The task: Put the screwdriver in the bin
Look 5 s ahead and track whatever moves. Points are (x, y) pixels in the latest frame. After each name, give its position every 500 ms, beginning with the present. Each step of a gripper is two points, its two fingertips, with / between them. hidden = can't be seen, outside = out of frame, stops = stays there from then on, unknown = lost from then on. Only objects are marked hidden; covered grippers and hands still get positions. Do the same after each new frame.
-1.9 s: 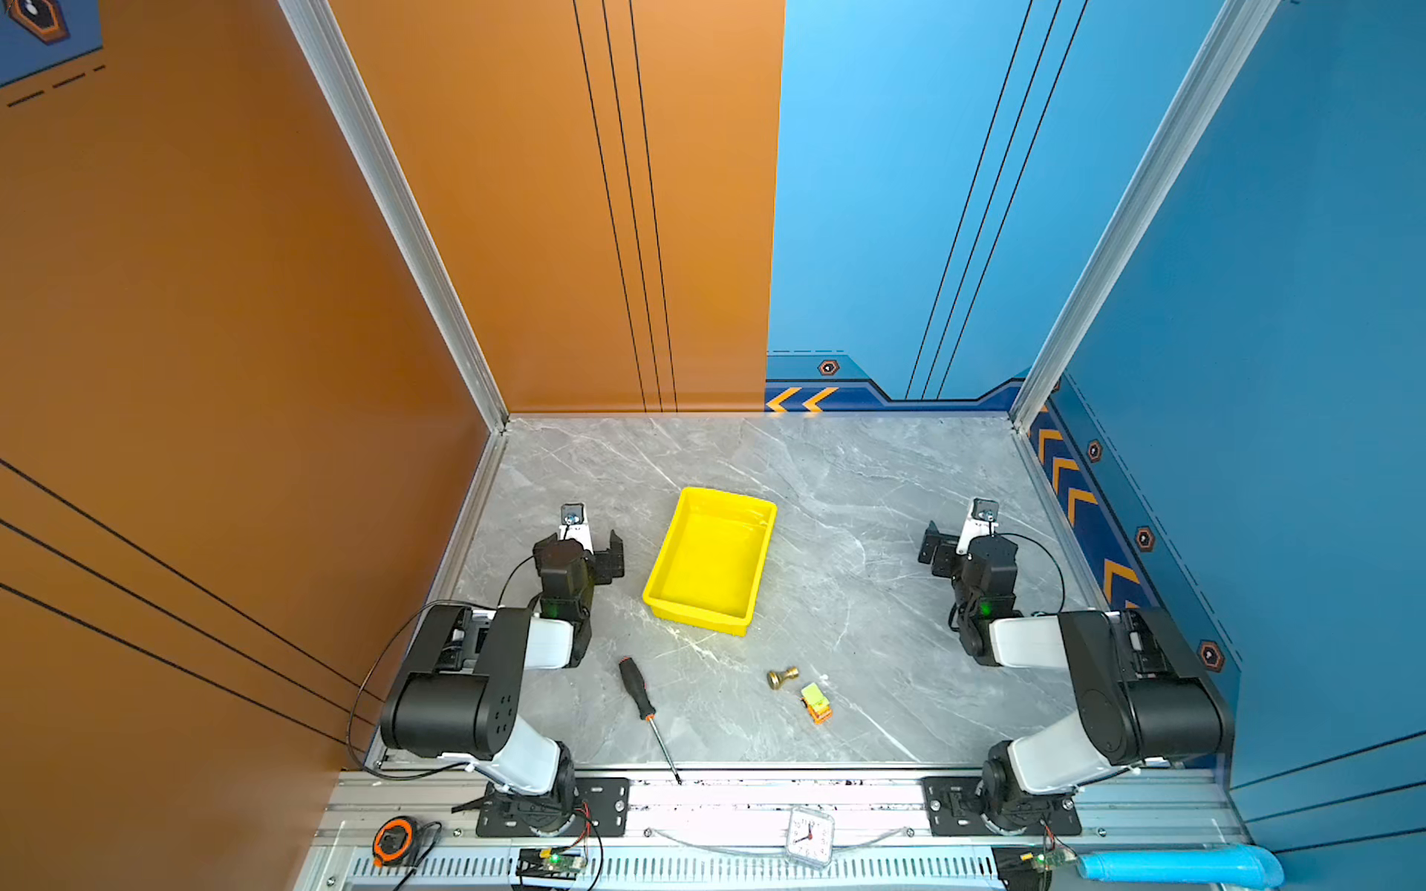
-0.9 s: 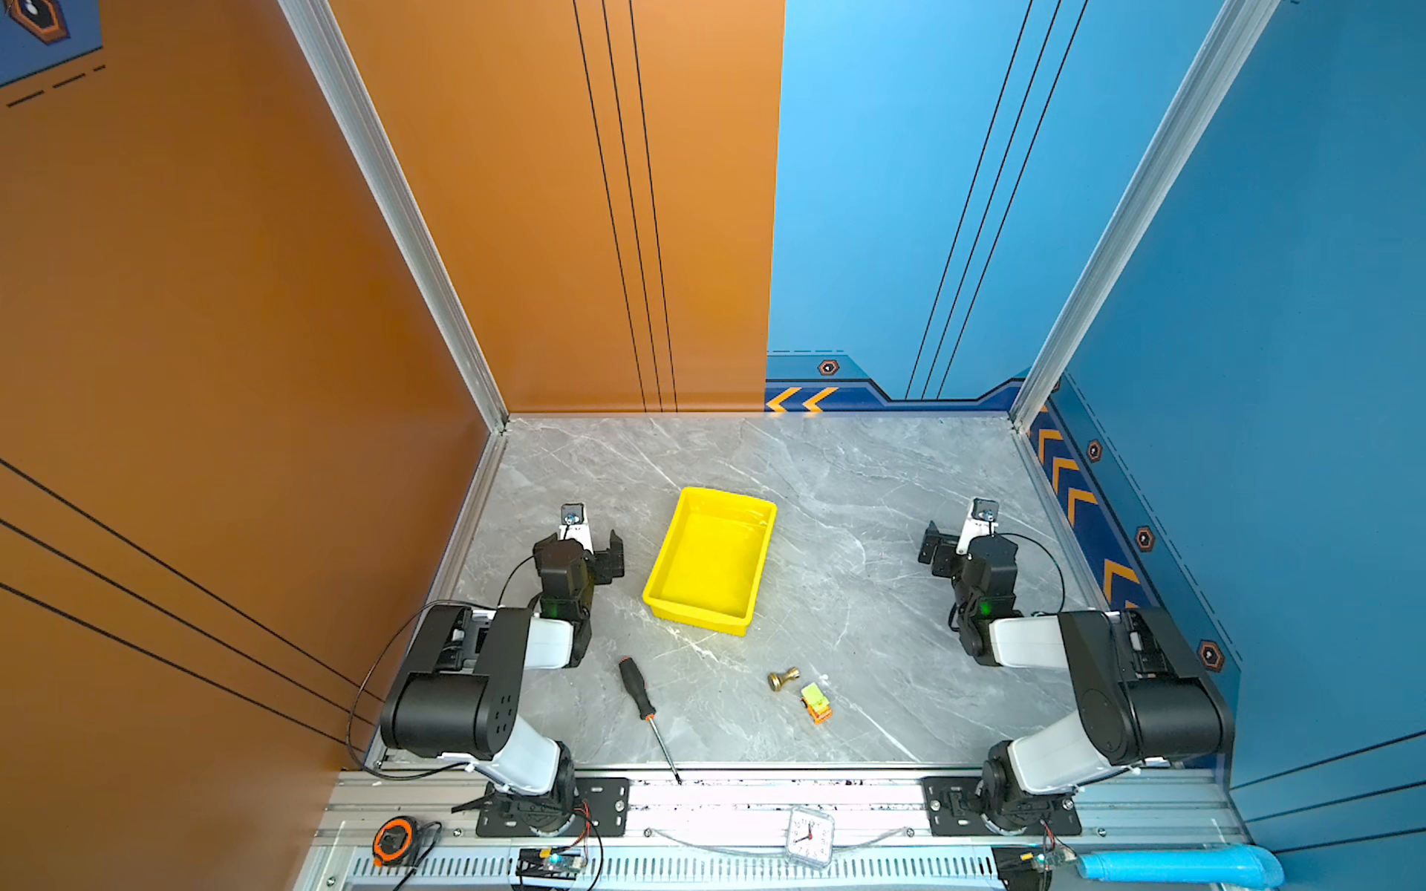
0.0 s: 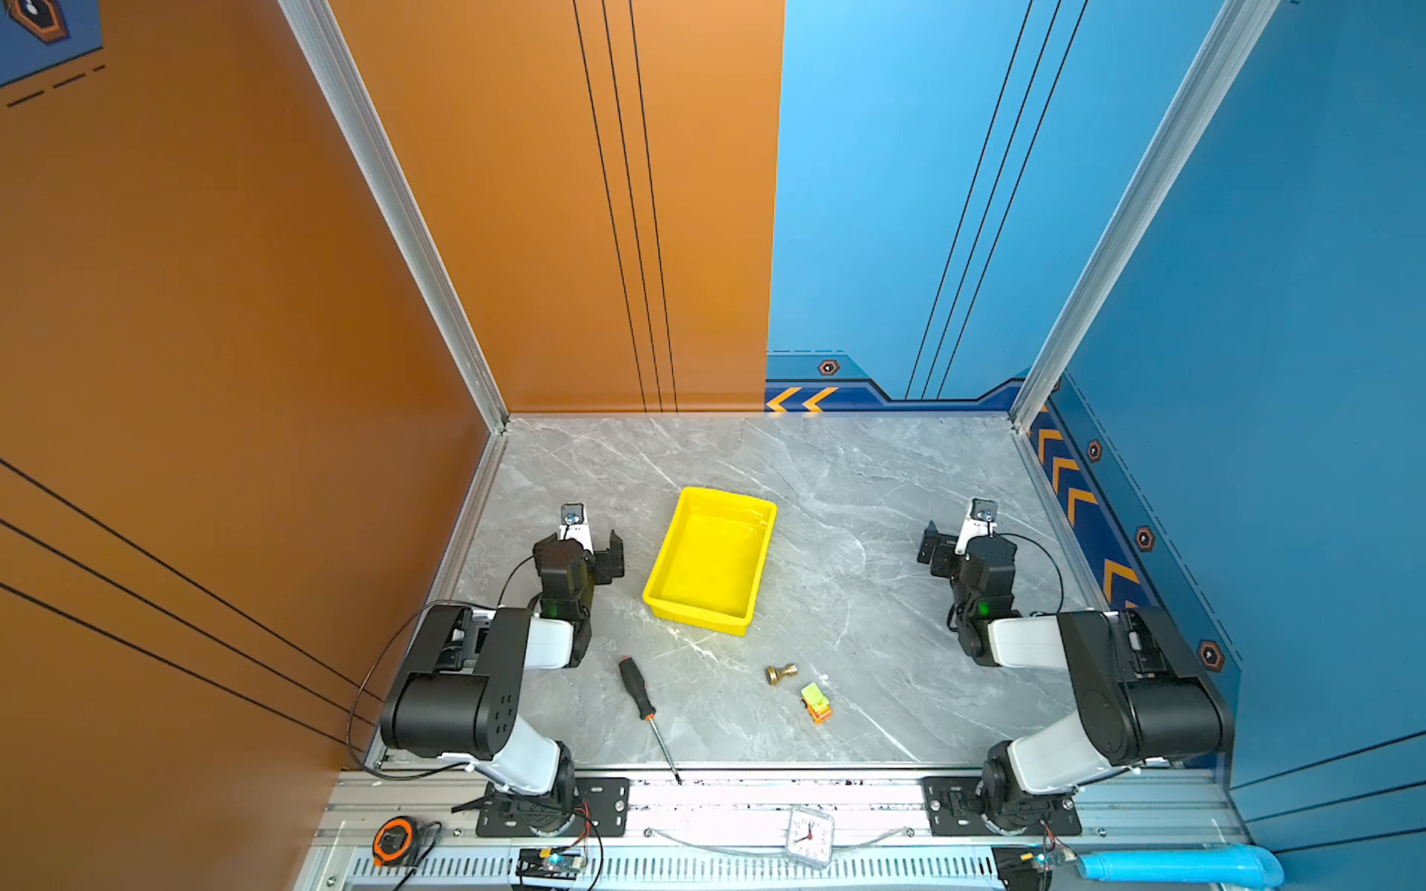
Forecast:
black-handled screwdriver: (651, 717) (651, 717) (651, 717) (651, 717) (651, 717) (651, 717) (651, 717) (651, 717) (648, 717) (634, 677) (627, 629)
robot's left gripper: (559, 536)/(612, 534) (553, 534)/(607, 531) (528, 525)/(584, 510) (544, 574)/(601, 555) (586, 634)/(645, 614) (594, 674)/(653, 650) (607, 692)/(651, 674) (621, 691)/(653, 677) (630, 685)/(647, 676) (616, 644)/(633, 636) (603, 591)/(621, 584)
robot's right gripper: (931, 525)/(988, 533) (937, 523)/(996, 534) (917, 512)/(980, 517) (940, 507)/(1006, 526) (893, 554)/(959, 556) (818, 584)/(875, 561) (797, 586)/(851, 559) (796, 585)/(850, 558) (796, 572)/(851, 545) (810, 554)/(866, 532) (810, 533)/(866, 514)

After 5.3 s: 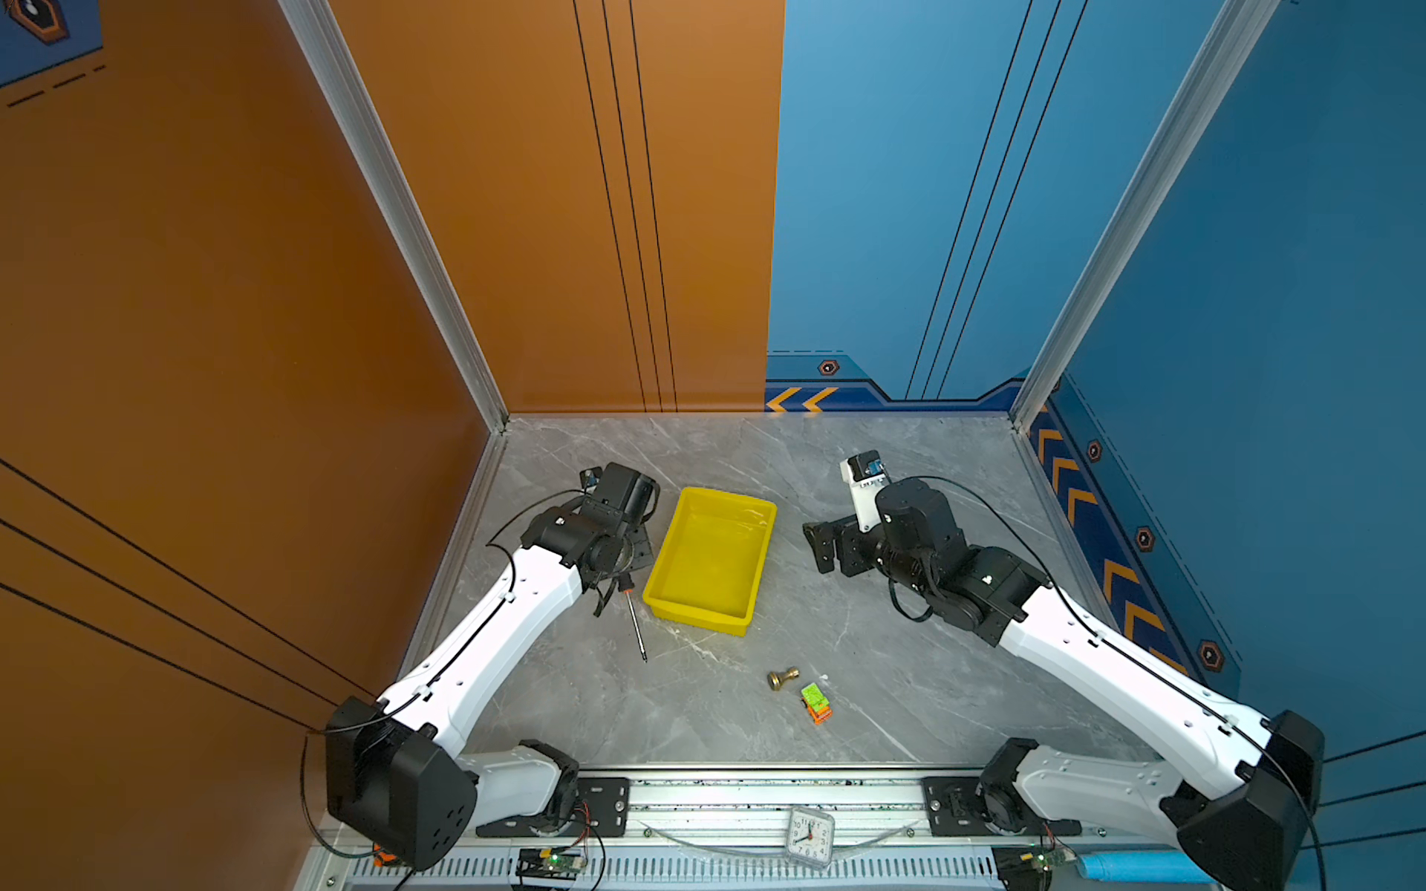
black-handled screwdriver: (628, 595) (668, 553) (700, 531) (709, 538) (711, 550) stops
robot's left gripper: (611, 555)/(629, 549) (663, 509)/(681, 509) (704, 486)/(722, 489) (713, 499)/(729, 502) (718, 513)/(733, 517) (718, 529)/(733, 532) (719, 536)/(734, 539) (718, 535)/(733, 537) (718, 534)/(733, 537) (714, 531)/(740, 535) (706, 498)/(748, 505)
robot's right gripper: (806, 528)/(863, 509) (813, 518)/(870, 504) (815, 515)/(872, 504) (820, 516)/(878, 505) (820, 515)/(877, 505) (819, 516)/(877, 506) (819, 516)/(877, 506) (822, 514)/(880, 505) (824, 512)/(883, 504) (830, 510)/(891, 502) (840, 511)/(901, 504)

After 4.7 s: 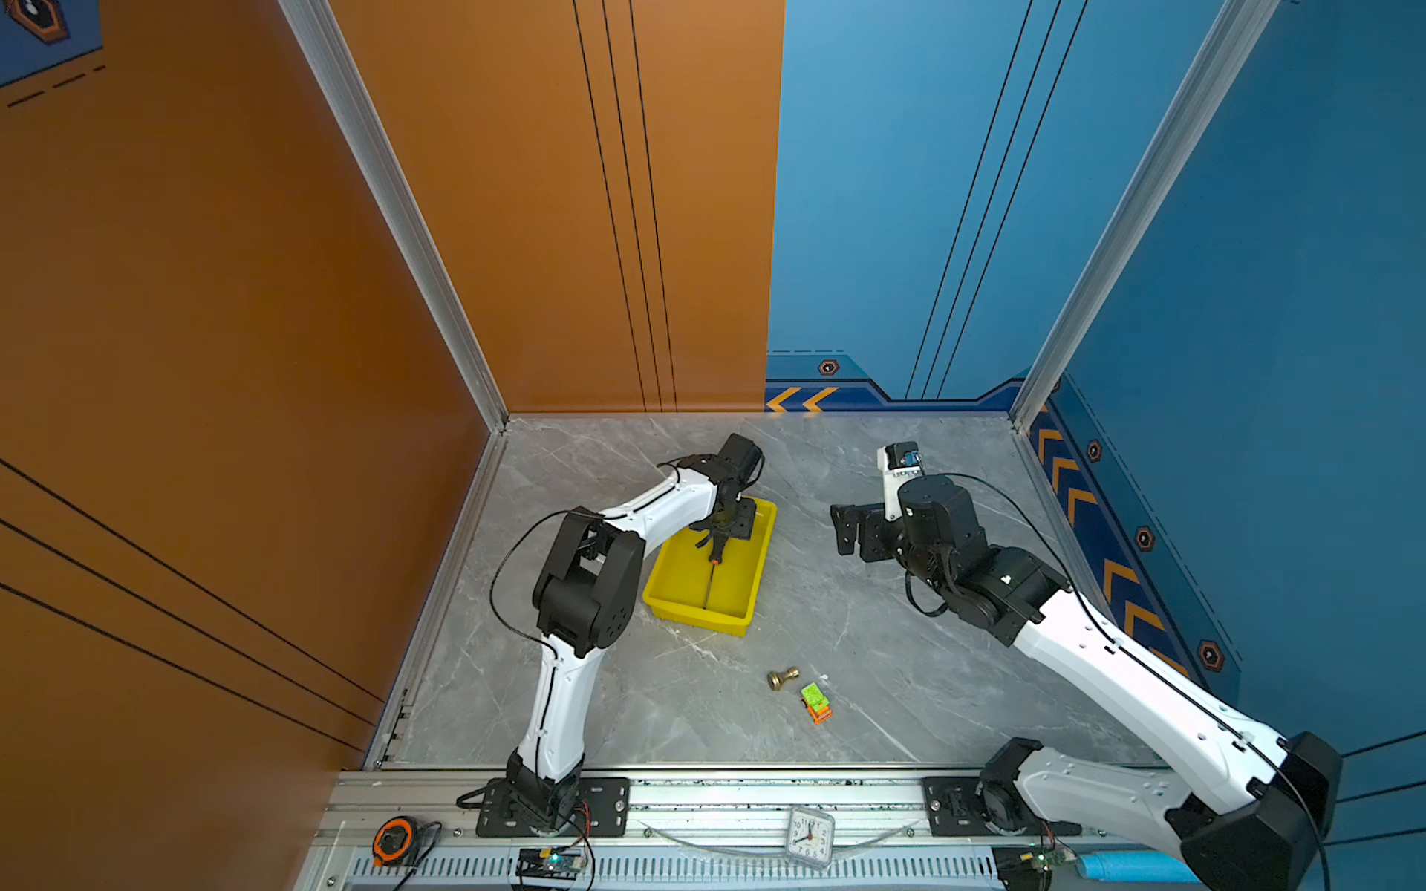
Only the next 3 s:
robot's left gripper: (711, 523)/(743, 528) (692, 493)/(746, 500) (662, 524)/(721, 532) (591, 544)/(652, 546) (529, 574)/(588, 564) (540, 562)/(595, 556) (551, 537)/(605, 532)
robot's right gripper: (833, 509)/(893, 502) (852, 513)/(913, 507) (887, 521)/(950, 519) (921, 528)/(986, 537) (947, 568)/(1010, 582) (932, 554)/(990, 559) (930, 540)/(986, 547)

